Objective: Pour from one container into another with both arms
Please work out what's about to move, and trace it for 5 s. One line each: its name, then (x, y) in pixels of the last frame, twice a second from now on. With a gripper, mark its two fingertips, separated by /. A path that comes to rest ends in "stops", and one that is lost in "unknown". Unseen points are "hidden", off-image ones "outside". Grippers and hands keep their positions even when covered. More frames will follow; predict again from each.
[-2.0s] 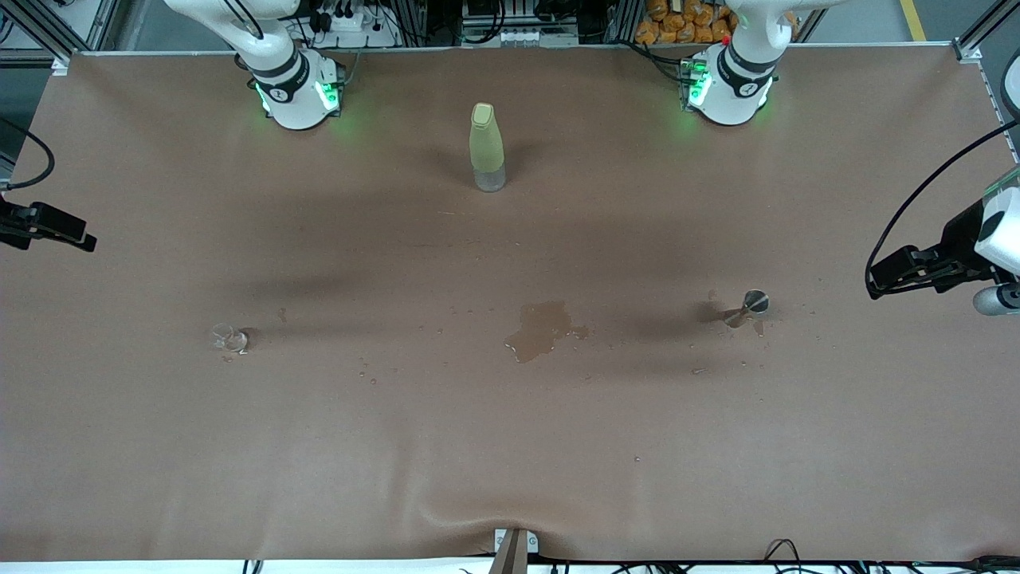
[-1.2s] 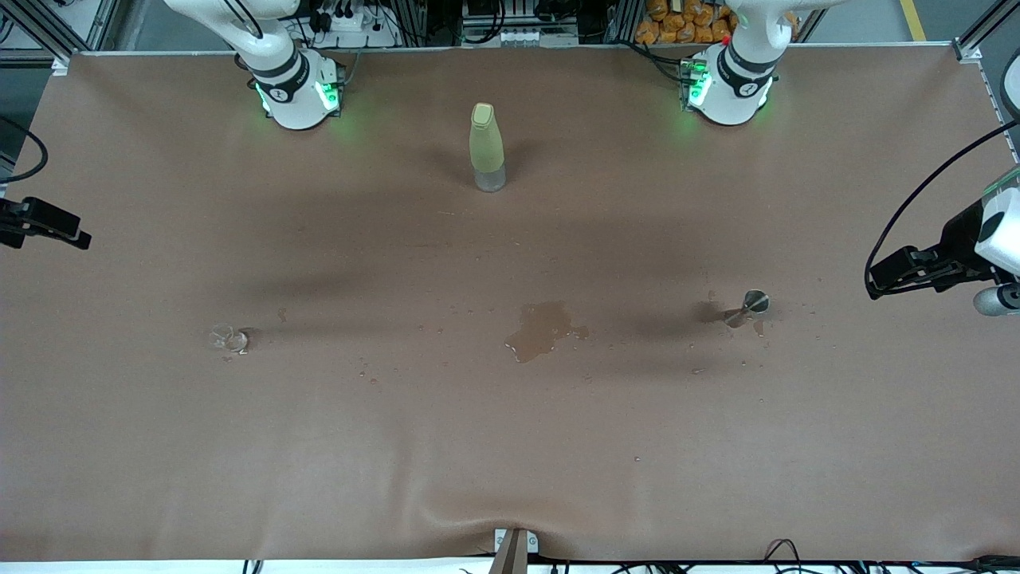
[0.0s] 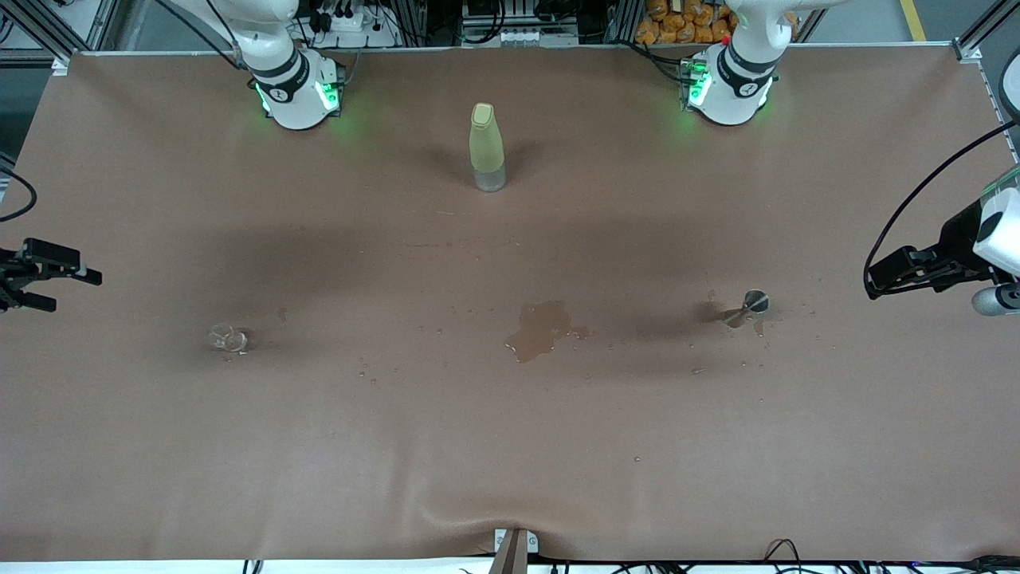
small clear glass cup: (229, 338) (229, 338) (229, 338) (229, 338) (229, 338) (229, 338) (229, 338) (229, 338) (232, 346) (255, 366) (289, 379)
robot's left gripper: (871, 294)/(930, 288) (848, 291)/(908, 291) (822, 283)/(879, 304) (844, 294)/(883, 338) (834, 296)/(856, 347) (807, 284)/(807, 332) (784, 287)/(781, 331) (752, 290)/(750, 331) (746, 290)/(742, 329) (741, 293)/(738, 323) (738, 303)/(737, 315)
robot's right gripper: (57, 304)/(99, 280) (91, 342)/(120, 304) (146, 360)/(164, 318) (182, 365)/(198, 323) (202, 366)/(219, 325) (210, 361)/(225, 321) (222, 361)/(236, 321) (230, 355)/(240, 328) (230, 356)/(237, 335) (259, 379)/(264, 356) (294, 391)/(299, 367)

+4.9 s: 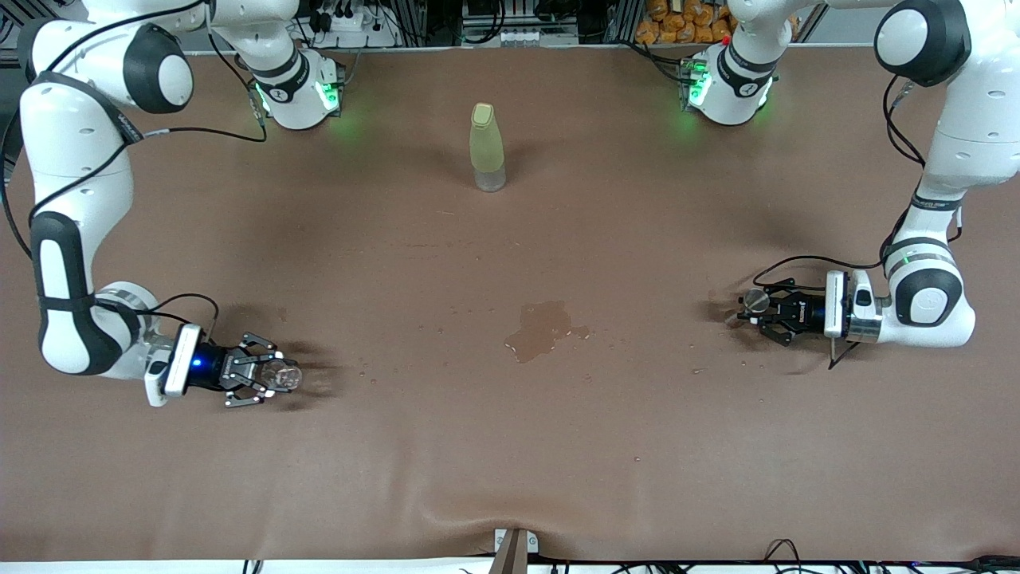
small clear glass cup: (284, 378) (332, 387) (376, 383) (399, 367) (405, 336) (449, 303) (480, 298) (490, 315) (493, 316) stops
metal jigger: (751, 306) (746, 317) (729, 337) (660, 346) (567, 343) (516, 339) (492, 336) stops
robot's left gripper: (738, 300)/(737, 316) (735, 316)/(735, 326) (715, 338)/(715, 349) (655, 348)/(655, 359) (553, 344)/(554, 355) (495, 338)/(496, 348) (488, 340)/(489, 350) stops
robot's right gripper: (289, 390)/(295, 365) (342, 402)/(347, 377) (387, 397)/(393, 371) (408, 387)/(415, 360) (414, 350)/(421, 323) (467, 310)/(475, 283) (486, 309)/(496, 282) (502, 332)/(511, 307) (513, 326)/(522, 303) (510, 328)/(520, 307) (507, 329)/(516, 312)

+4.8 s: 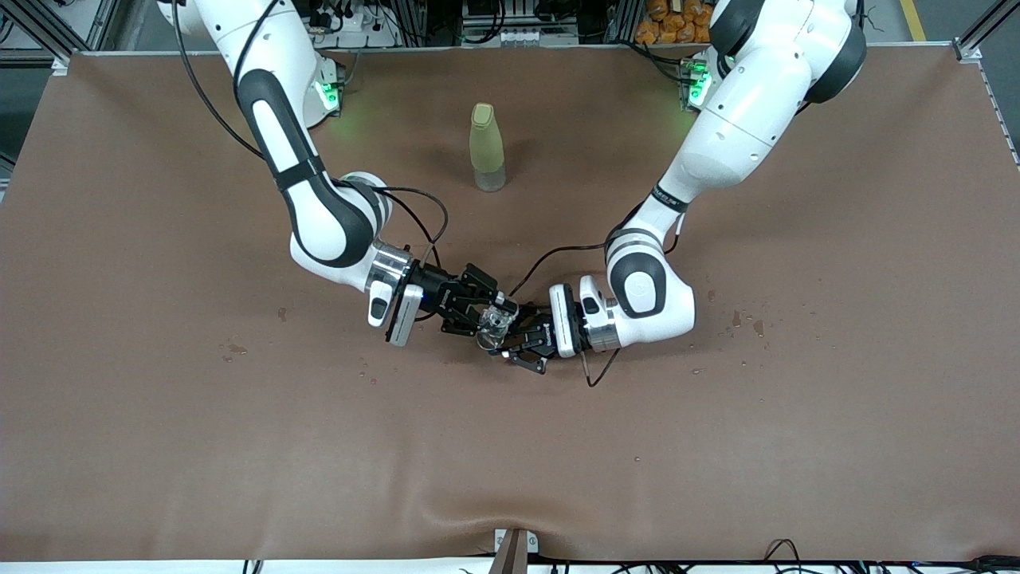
small clear glass cup: (497, 320) (496, 320) (496, 320) (498, 318) (500, 316) (499, 317) (499, 317) (499, 316) (495, 317) (447, 343) (355, 346)
metal jigger: (492, 340) (492, 340) (492, 340) (492, 340) (492, 340) (492, 340) (492, 340) (492, 340) (505, 353) (569, 363) (648, 349)
robot's left gripper: (487, 341)/(488, 352) (487, 341)/(488, 352) (487, 342)/(488, 352) (488, 342)/(489, 352) (488, 342)/(489, 352) (488, 343)/(489, 353) (488, 343)/(489, 353) (488, 343)/(489, 353) (492, 351)/(494, 361) (555, 369)/(556, 380) (671, 350)/(671, 361)
robot's right gripper: (508, 329)/(517, 310) (507, 328)/(516, 314) (503, 329)/(511, 319) (507, 326)/(514, 317) (508, 324)/(514, 319) (508, 323)/(512, 322) (510, 321)/(512, 323) (512, 318)/(513, 322) (508, 322)/(509, 325) (469, 346)/(475, 338) (365, 377)/(370, 357)

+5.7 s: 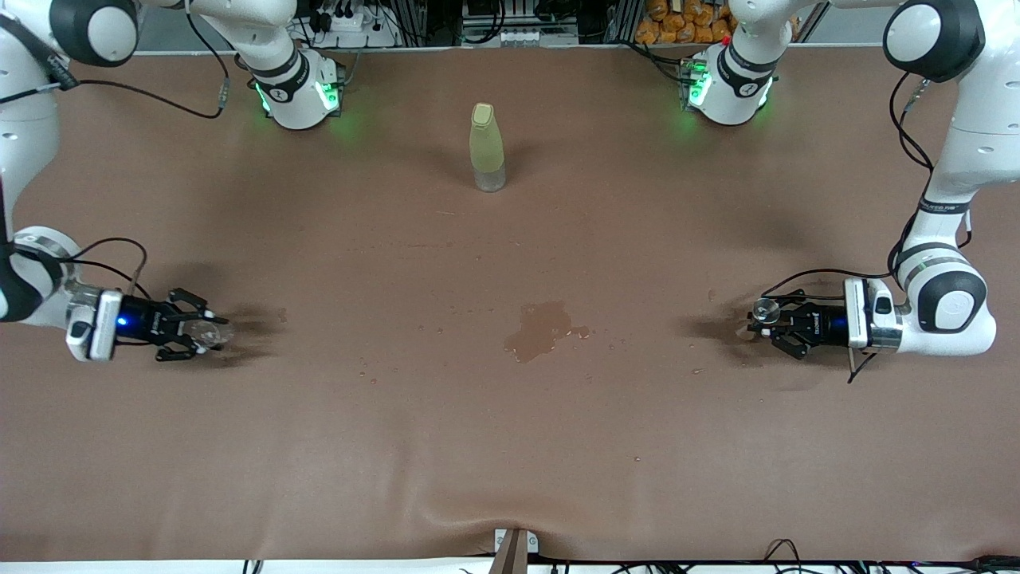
robot's left gripper: (747, 317)/(747, 327) (744, 314)/(744, 324) (739, 311)/(739, 324) (742, 309)/(742, 329) (771, 308)/(771, 328) (821, 314)/(822, 337) (847, 316)/(850, 346) (883, 302)/(905, 356) (873, 326)/(917, 349) (846, 337)/(897, 332) (878, 318)/(932, 304)
robot's right gripper: (220, 346)/(225, 323) (230, 347)/(234, 324) (227, 347)/(232, 324) (203, 357)/(212, 315) (144, 359)/(152, 314) (105, 348)/(127, 304) (116, 312)/(157, 283) (98, 285)/(153, 270) (40, 279)/(105, 274) (48, 244)/(107, 246) (55, 223)/(112, 224)

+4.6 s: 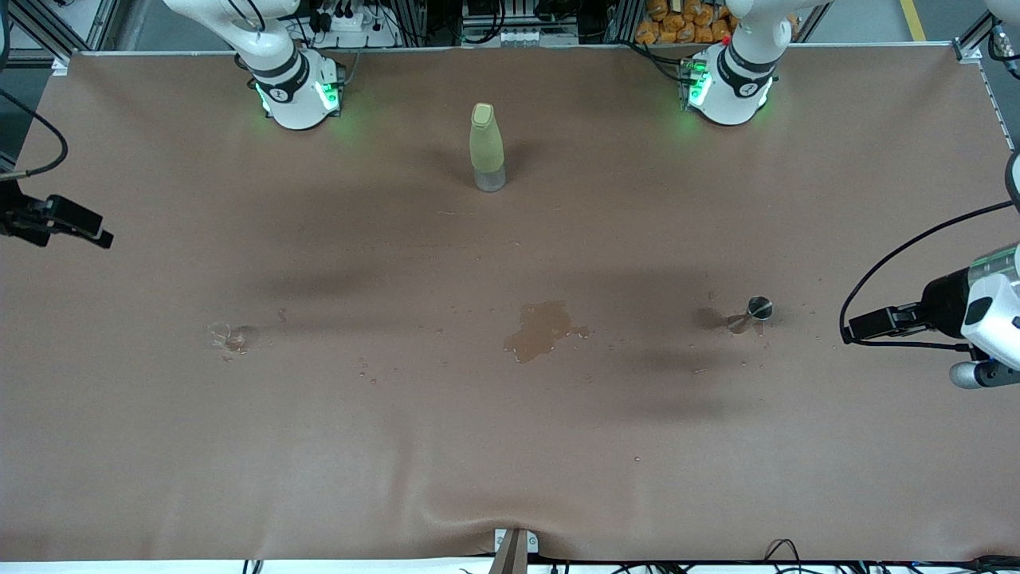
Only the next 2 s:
robot's left gripper: (846, 338)/(897, 329) (877, 315)/(931, 302) (878, 307)/(934, 295) (877, 301)/(933, 288) (883, 298)/(942, 288)

